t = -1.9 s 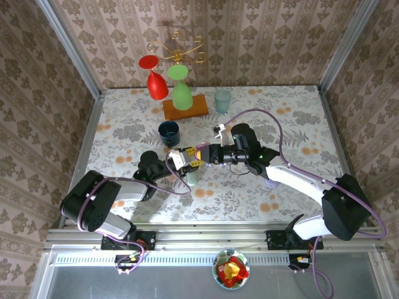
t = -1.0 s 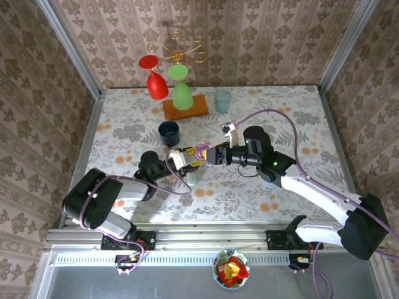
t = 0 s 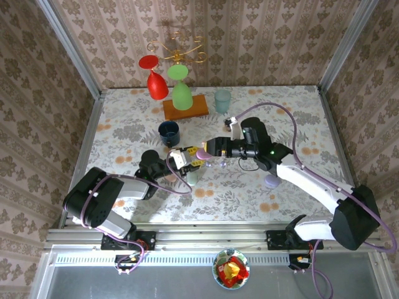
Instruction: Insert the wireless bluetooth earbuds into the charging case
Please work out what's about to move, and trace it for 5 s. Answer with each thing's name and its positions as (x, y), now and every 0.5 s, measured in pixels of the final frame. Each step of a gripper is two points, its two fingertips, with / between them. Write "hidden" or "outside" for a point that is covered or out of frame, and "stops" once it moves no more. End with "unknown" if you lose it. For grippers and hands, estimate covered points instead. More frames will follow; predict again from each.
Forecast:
pink-purple charging case: (203, 153) (203, 141) (204, 141) (205, 141) (221, 137) (237, 138) stops
robot's left gripper: (201, 152)/(204, 159) (201, 140)/(205, 146) (203, 140)/(206, 147) (203, 140)/(207, 147) (194, 135)/(207, 154) (189, 141)/(205, 155) (180, 142)/(199, 152) (181, 150)/(203, 156) (180, 180)/(200, 179) (189, 182)/(197, 181) (191, 180)/(199, 182)
robot's right gripper: (205, 146)/(215, 146) (206, 142)/(211, 149) (206, 139)/(206, 145) (207, 139)/(207, 142) (223, 135)/(225, 138) (239, 136)/(241, 140) (240, 131)/(248, 140) (247, 134)/(258, 141) stops

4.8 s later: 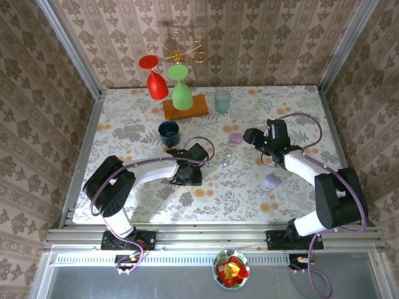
mint green charging case: hidden hidden (218, 167) (217, 167) (217, 166) (216, 153) (215, 139) (207, 133) (203, 133) stops
robot's left gripper: (189, 182)/(197, 182) (195, 174)/(201, 177) (209, 168)/(214, 174) (214, 168)/(218, 174) (214, 167)/(218, 174) (202, 155)/(216, 171) (191, 137)/(206, 154) (196, 130)/(207, 147) (199, 130)/(207, 144) stops
robot's right gripper: (246, 135)/(257, 141) (242, 139)/(252, 145) (232, 153)/(240, 158) (223, 161)/(227, 164) (221, 164)/(223, 166) (222, 151)/(223, 152) (221, 136)/(220, 139) (214, 131)/(213, 134) (209, 132)/(208, 134) stops

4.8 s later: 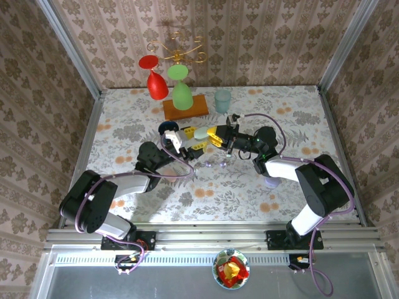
mint green charging case: (201, 133) (201, 134) (201, 134) (201, 134) (201, 134) (201, 134) (203, 138) (204, 142) stops
robot's left gripper: (200, 131)/(207, 142) (201, 131)/(207, 141) (201, 131)/(207, 141) (201, 131)/(207, 141) (201, 131)/(207, 141) (202, 133)/(206, 140) (204, 137)/(207, 145) (207, 145)/(208, 153) stops
robot's right gripper: (208, 132)/(207, 135) (208, 132)/(207, 135) (207, 132)/(207, 135) (207, 133)/(207, 136) (207, 133)/(207, 136) (207, 133)/(207, 136) (212, 131)/(216, 136) (211, 157)/(221, 140) (213, 152)/(224, 136) (213, 149)/(224, 135) (211, 141)/(222, 128)

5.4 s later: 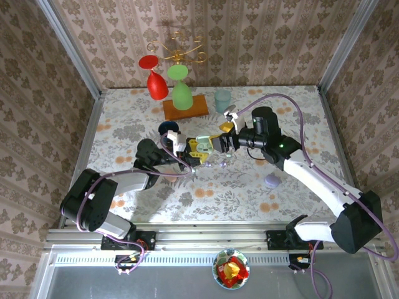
mint green charging case: (204, 145) (204, 147) (205, 146) (205, 145) (206, 145) (206, 145) (205, 142) (201, 138) (199, 136) stops
robot's left gripper: (207, 146)/(208, 154) (207, 148)/(208, 156) (207, 149)/(208, 156) (207, 144)/(208, 157) (206, 142)/(208, 156) (207, 146)/(208, 154) (207, 145)/(208, 153) (202, 140)/(204, 147) (199, 138)/(201, 144) stops
robot's right gripper: (210, 138)/(220, 128) (206, 141)/(213, 131) (206, 140)/(207, 139) (207, 139)/(207, 138) (207, 138)/(208, 136) (207, 138)/(208, 136) (205, 145)/(211, 132) (221, 146)/(232, 130) (238, 142)/(248, 143) (228, 146)/(236, 150) (221, 145)/(230, 148)

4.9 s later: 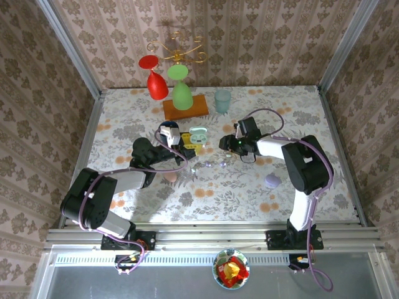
mint green charging case: (198, 135) (198, 137) (195, 136) (183, 132) (170, 128) (170, 128) (169, 128) (170, 128) (170, 129) (172, 130) (181, 133)
robot's left gripper: (199, 138)/(201, 144) (198, 139)/(200, 146) (198, 139)/(200, 146) (188, 135)/(191, 141) (171, 131)/(175, 136) (169, 130)/(174, 136) (169, 130)/(174, 136) (170, 131)/(174, 136) (170, 131)/(174, 136) (173, 133)/(177, 138) (185, 137)/(188, 143)
robot's right gripper: (221, 145)/(230, 148) (221, 148)/(230, 150) (222, 153)/(231, 155) (223, 151)/(235, 149) (224, 153)/(234, 149) (222, 154)/(230, 149) (226, 156)/(231, 153) (227, 156)/(231, 153) (229, 155)/(232, 153) (231, 153)/(234, 152) (229, 147)/(233, 147)

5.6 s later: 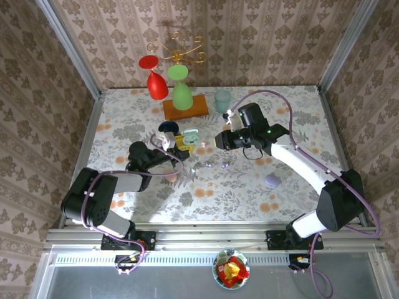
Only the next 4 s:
mint green charging case: (190, 137) (194, 141) (194, 142) (194, 141) (192, 140) (185, 135) (172, 129) (160, 126) (155, 125)
mint green earbud: hidden (197, 143) (196, 145) (196, 145) (194, 144) (188, 139) (176, 132) (164, 128) (159, 127)
robot's left gripper: (191, 139)/(194, 145) (195, 143)/(197, 150) (195, 144)/(197, 151) (195, 144)/(197, 151) (194, 143)/(196, 150) (185, 137)/(188, 143) (173, 132)/(177, 137) (160, 128)/(166, 132) (155, 127)/(161, 131)
robot's right gripper: (215, 142)/(218, 142) (199, 139)/(202, 138) (198, 140)/(200, 139) (198, 143)/(200, 142) (196, 143)/(204, 139) (208, 141)/(218, 139) (198, 161)/(207, 159) (190, 164)/(197, 162) (188, 171)/(194, 167)

